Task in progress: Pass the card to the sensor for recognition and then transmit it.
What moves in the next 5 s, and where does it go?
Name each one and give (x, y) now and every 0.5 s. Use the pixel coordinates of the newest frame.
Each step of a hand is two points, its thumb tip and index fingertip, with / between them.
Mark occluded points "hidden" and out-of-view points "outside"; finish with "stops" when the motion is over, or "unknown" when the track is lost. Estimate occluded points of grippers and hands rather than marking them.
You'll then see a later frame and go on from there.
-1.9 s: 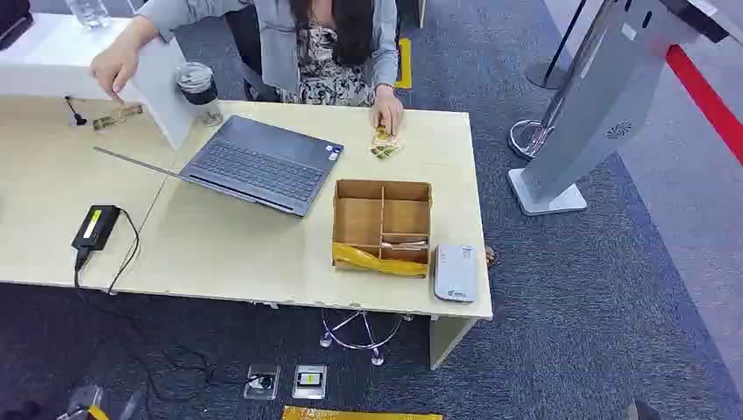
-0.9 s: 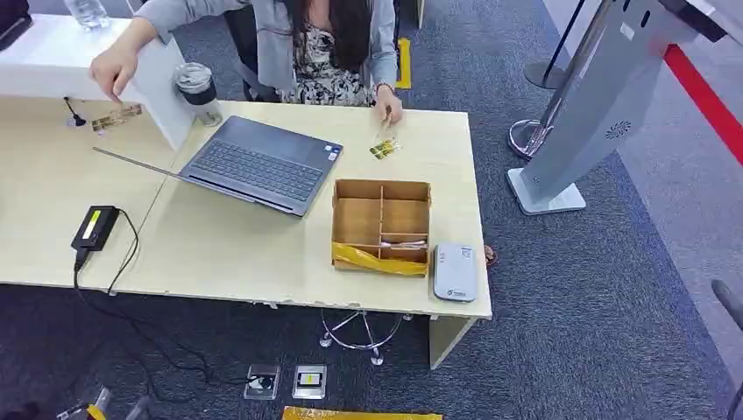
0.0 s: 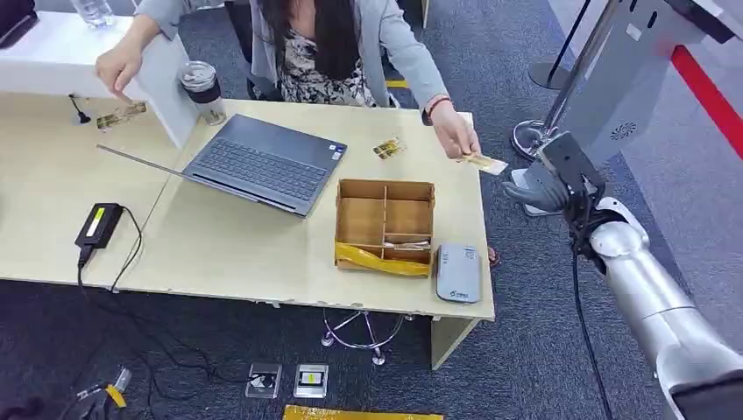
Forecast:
gold and white card: (484, 164) (488, 178) (475, 180) (476, 184) (473, 212) (466, 252) (460, 271) (452, 279) (443, 260) (463, 243) (471, 251)
human hand on the right: (466, 153)/(475, 159) (477, 168)/(470, 174) (474, 174)/(461, 179) (448, 172)/(434, 175) (420, 166)/(414, 172) (408, 165)/(409, 172) stops
right robot hand: (504, 184)/(514, 172) (491, 190)/(514, 149) (482, 190)/(500, 164) (484, 190)/(492, 169) (482, 213)/(483, 197) (474, 251)/(475, 235) (467, 267)/(467, 252) (459, 274)/(457, 258) (449, 255)/(448, 238) (469, 240)/(470, 223) (477, 248)/(479, 231)

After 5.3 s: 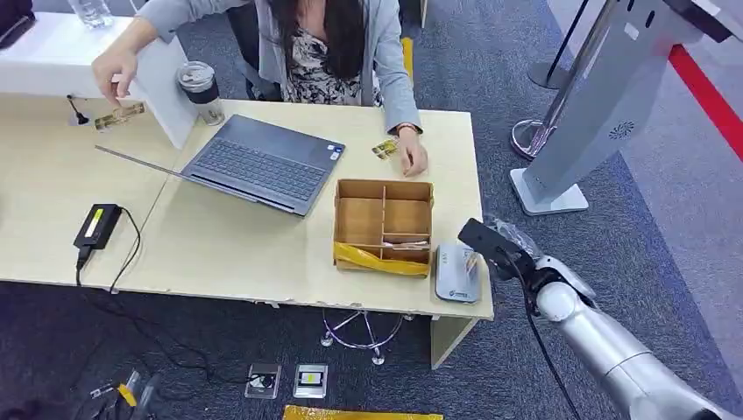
gold and white card: (472, 259) (468, 262) (482, 238) (485, 182) hidden hidden hidden (413, 168) stops
human hand on the right: (407, 167)/(405, 175) (407, 167)/(406, 175) (407, 167)/(406, 175) (437, 153)/(436, 167) (447, 152)/(438, 170) (429, 151)/(431, 163) (412, 153)/(429, 164) (402, 161)/(422, 175) (410, 158)/(421, 171) stops
right robot hand: (478, 255)/(481, 239) (475, 259)/(474, 243) (489, 234)/(489, 217) (492, 179)/(494, 161) (459, 157)/(462, 133) (431, 165)/(437, 130) (449, 181)/(458, 143) (477, 209)/(496, 166) (452, 264)/(480, 190) (407, 290)/(428, 209) (377, 278)/(399, 206)

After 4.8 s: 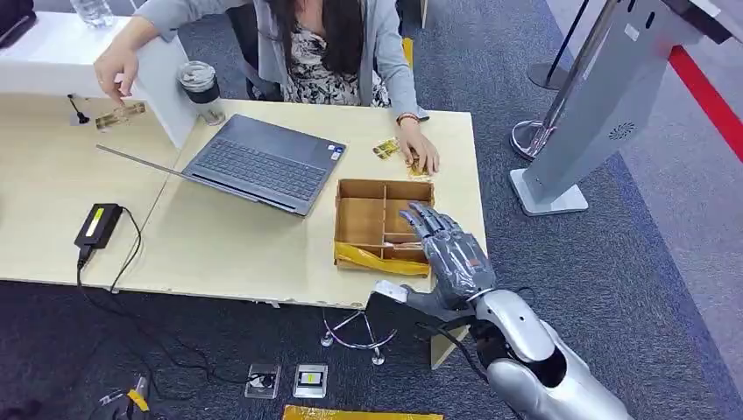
gold and white card: (405, 245) (405, 245) (405, 245) (405, 245) (405, 245) (405, 245) (405, 245) (405, 245) (405, 246) (404, 247) (399, 231)
right robot hand: (381, 289)/(402, 212) (370, 262)/(395, 196) (376, 256)/(407, 193) (374, 262)/(403, 198) (370, 262)/(392, 198) (368, 264)/(390, 204) (379, 261)/(399, 206) (389, 258)/(406, 208) (392, 256)/(405, 216) (395, 254)/(403, 225) (393, 238)/(397, 214)

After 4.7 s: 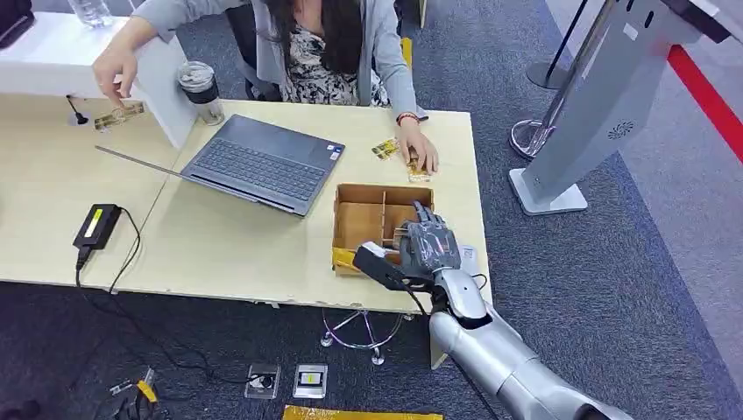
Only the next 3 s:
gold and white card: (404, 247) (396, 220) (387, 192) (380, 171) (378, 162) (381, 150) (383, 154)
human hand on the right: (407, 161)/(420, 169) (390, 154)/(400, 165) (372, 147)/(380, 161) (359, 145)/(367, 158) (371, 148)/(381, 152) (374, 136)/(382, 143) (365, 138)/(373, 146)
right robot hand: (396, 253)/(403, 229) (390, 228)/(393, 205) (385, 202)/(383, 181) (380, 182)/(375, 161) (375, 185)/(378, 148) (391, 167)/(413, 114) (426, 135)/(462, 92)

